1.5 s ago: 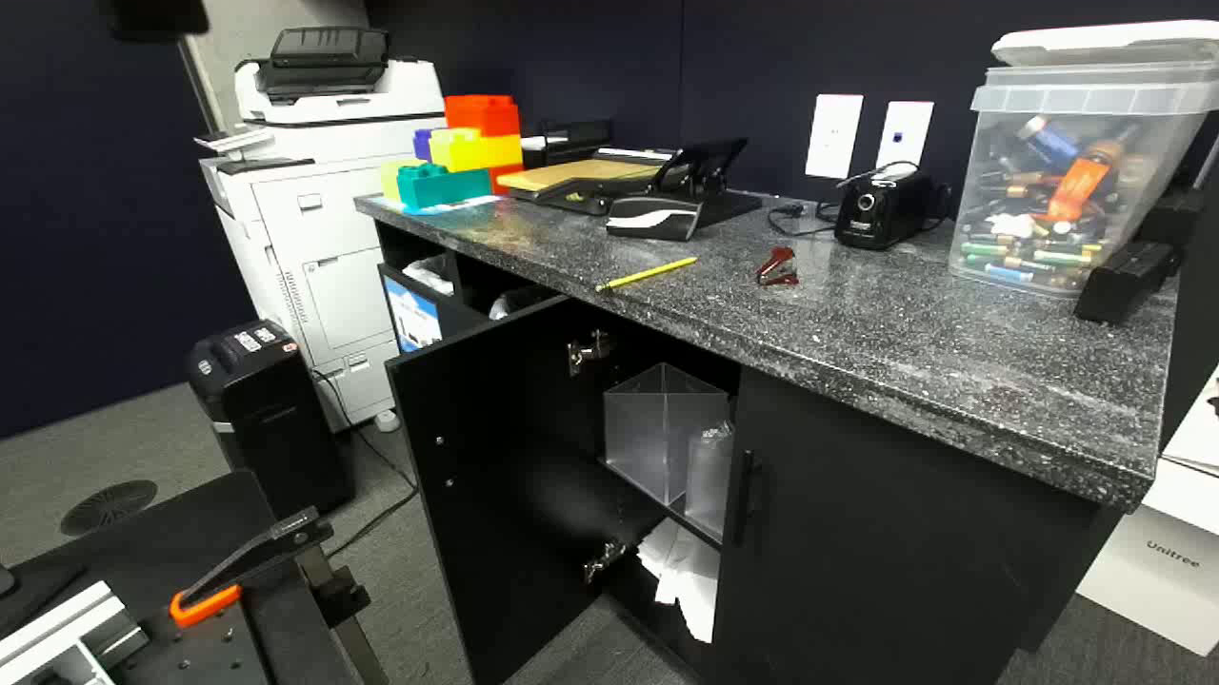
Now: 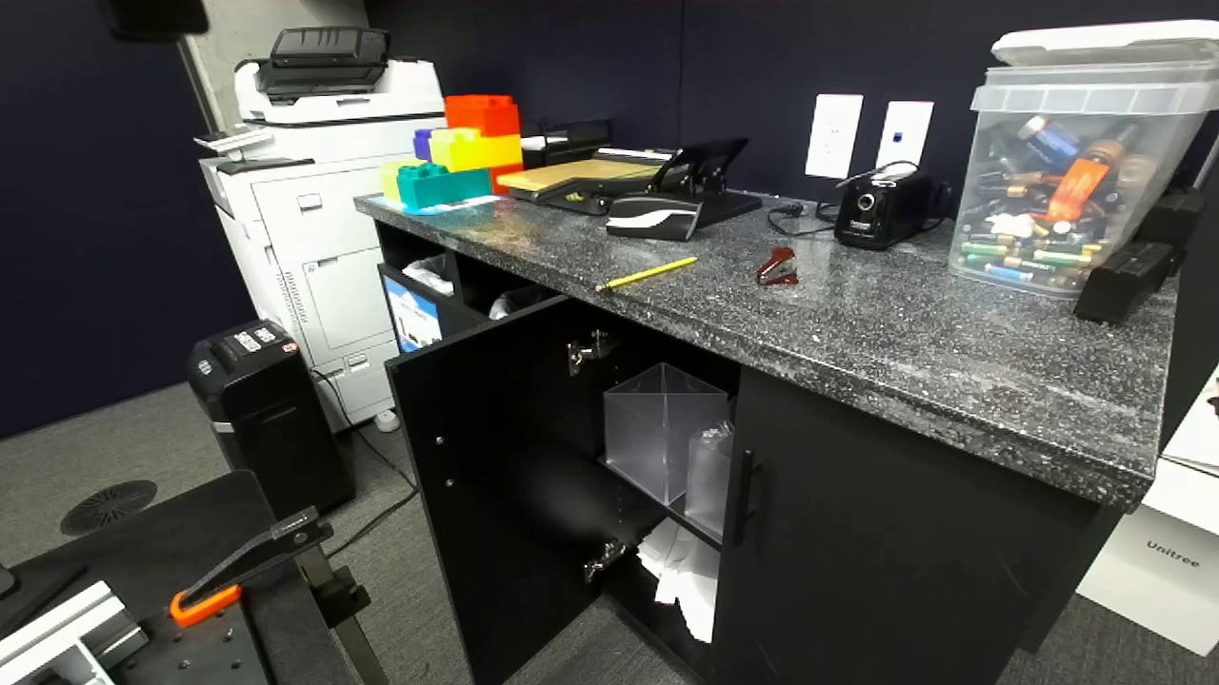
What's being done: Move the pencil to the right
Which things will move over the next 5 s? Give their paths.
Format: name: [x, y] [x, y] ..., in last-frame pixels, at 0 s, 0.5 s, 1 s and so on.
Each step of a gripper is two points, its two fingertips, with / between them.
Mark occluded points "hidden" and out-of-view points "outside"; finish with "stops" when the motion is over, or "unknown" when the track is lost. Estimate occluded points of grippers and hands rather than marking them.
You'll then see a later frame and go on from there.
yellow pencil: [648, 274] [648, 274] [648, 274] [648, 274] [648, 274] [648, 274] [648, 274] [648, 274] [648, 274] [654, 265] [667, 244]
gripper: [169, 24]/[151, 38] [330, 9]/[280, 27] [558, 36]/[490, 42] [608, 126]/[555, 119] [637, 197]/[593, 187] [664, 247]/[622, 234] [659, 271]/[619, 257] [642, 280]/[604, 265] [631, 288]/[607, 277] [617, 285]/[613, 283] [629, 268]/[625, 266]

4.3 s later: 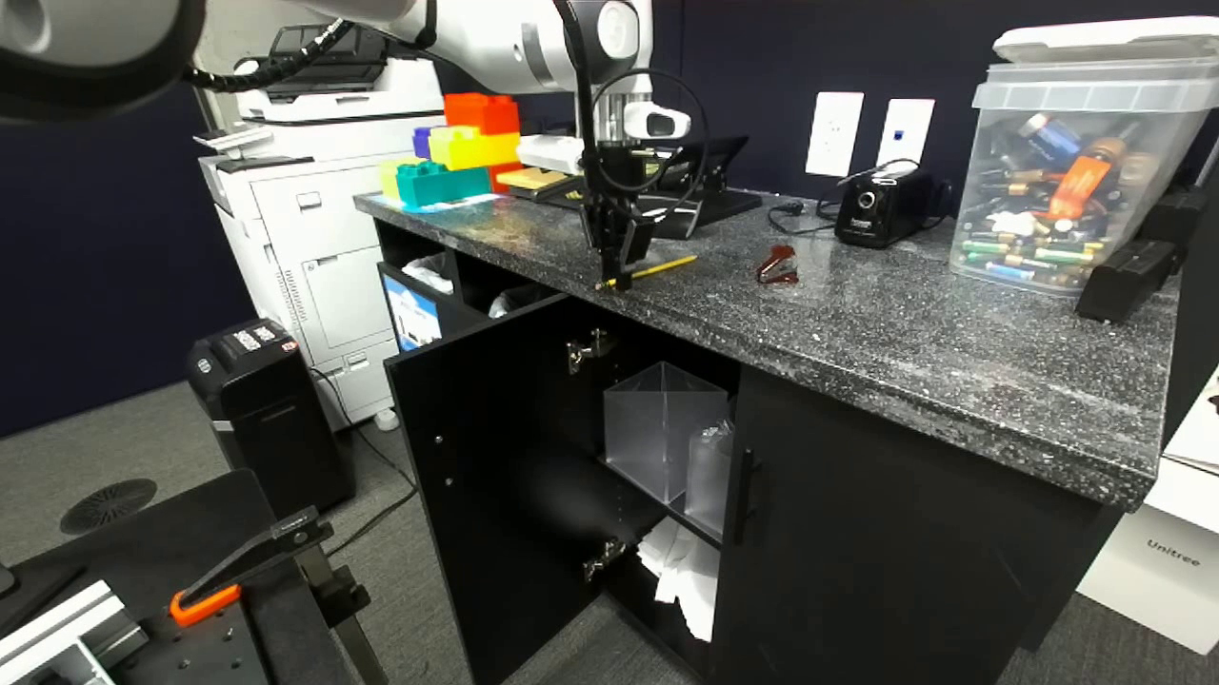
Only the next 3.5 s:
yellow pencil: [648, 274] [661, 254] [714, 232] [838, 256] [906, 327] [912, 365] stops
gripper: [625, 288]/[611, 282] [618, 284]/[615, 283] [663, 227]/[659, 226] [814, 269]/[807, 267] [883, 343]/[874, 342] [877, 388]/[868, 386] [883, 389]/[872, 387] [909, 388]/[848, 377]

